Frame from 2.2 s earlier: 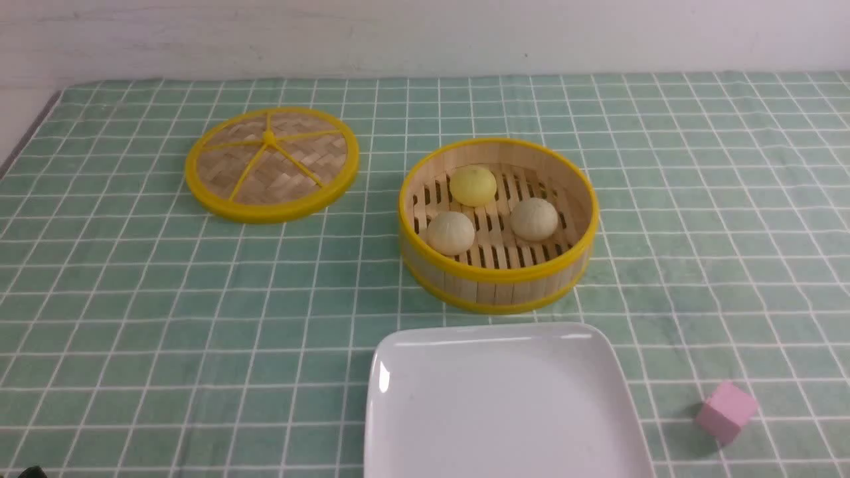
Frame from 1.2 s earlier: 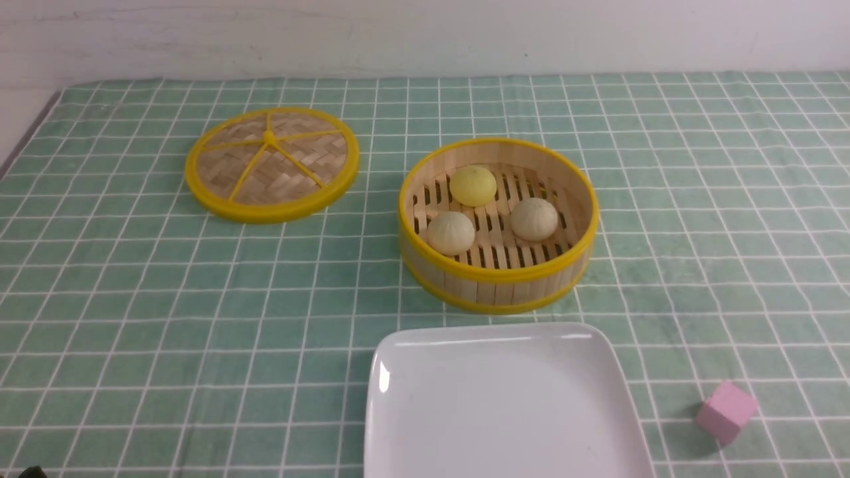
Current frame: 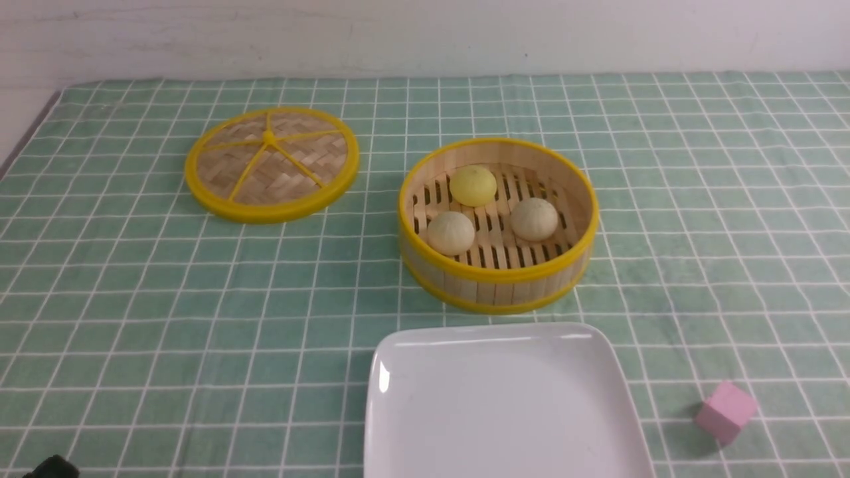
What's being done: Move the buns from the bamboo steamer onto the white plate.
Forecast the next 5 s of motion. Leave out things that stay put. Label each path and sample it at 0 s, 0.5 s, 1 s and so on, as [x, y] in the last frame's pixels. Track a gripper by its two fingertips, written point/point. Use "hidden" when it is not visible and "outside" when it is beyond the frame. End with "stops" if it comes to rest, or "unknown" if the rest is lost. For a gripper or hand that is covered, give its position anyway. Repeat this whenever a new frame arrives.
beige bun: [534, 219] [534, 219] [534, 219] [534, 219] [534, 219] [541, 215] [567, 228] [572, 377] [584, 387] stops
robot's left gripper: outside/[56, 470] [73, 473]/[79, 450] outside [130, 442]/[130, 442] [157, 408]/[159, 407] [155, 409]/[161, 407] [154, 409]/[162, 406] [152, 410]/[164, 405] [152, 372]/[163, 368] [340, 288]/[340, 288] [421, 227]/[444, 225]
robot's right gripper: outside outside outside [753, 405]/[755, 405] [580, 217]/[592, 214] [526, 220]/[544, 215] [578, 197]/[581, 197] [554, 371]/[572, 369] [708, 302]/[719, 298] outside outside

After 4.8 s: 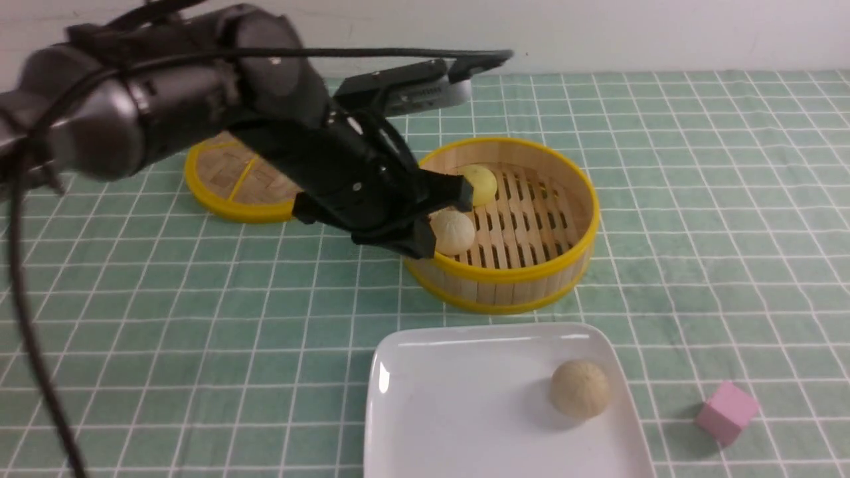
beige bun: [450, 232] [452, 232] [448, 221] [440, 221] [484, 394] stops
yellow bun: [473, 185] [473, 185] [473, 185] [473, 185] [473, 185] hidden hidden hidden [471, 187] [437, 123] [409, 246]
robot's left gripper: [424, 250]/[430, 250] [429, 209]/[463, 207] [449, 225]/[455, 225] [419, 193]/[422, 193] [492, 374]/[498, 376] [491, 343]/[531, 347] [479, 187]/[479, 187] [473, 177]/[499, 175] [463, 189]/[496, 189] [466, 135]/[468, 135] [375, 185]/[377, 186]

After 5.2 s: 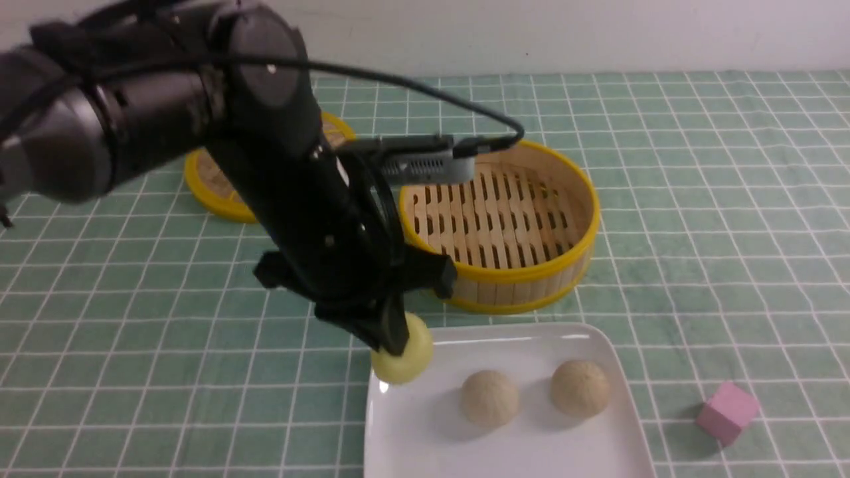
yellow bun: [401, 349] [413, 412] [417, 430] [416, 425] stops
robot's left gripper: [392, 341]/[395, 341] [411, 373]/[428, 374] [415, 319]/[455, 322] [409, 312]/[449, 316] [412, 313]/[445, 316] [425, 290]/[441, 291] [426, 253]/[427, 253] [318, 191]/[318, 191] [183, 316]/[184, 317] [196, 315]/[197, 316] [201, 375]/[204, 376]

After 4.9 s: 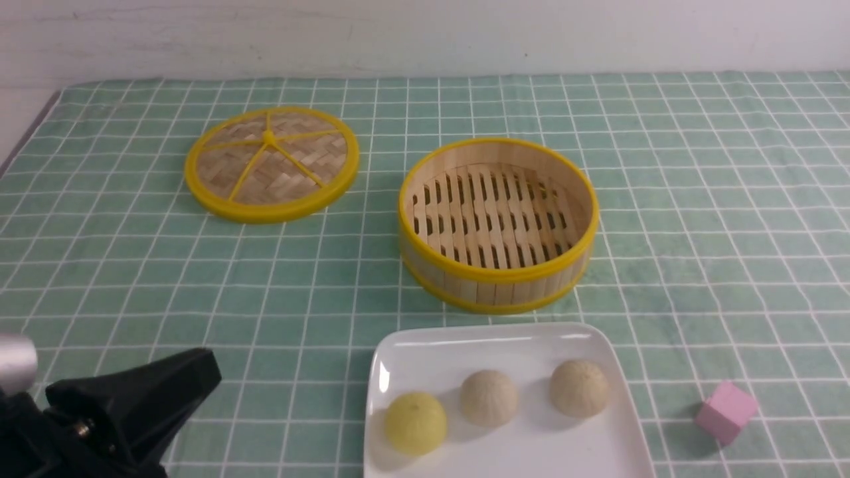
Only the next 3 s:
robot's left gripper: [209, 365]/[212, 366] [70, 408]/[75, 409] [5, 472]/[12, 471] outside stops

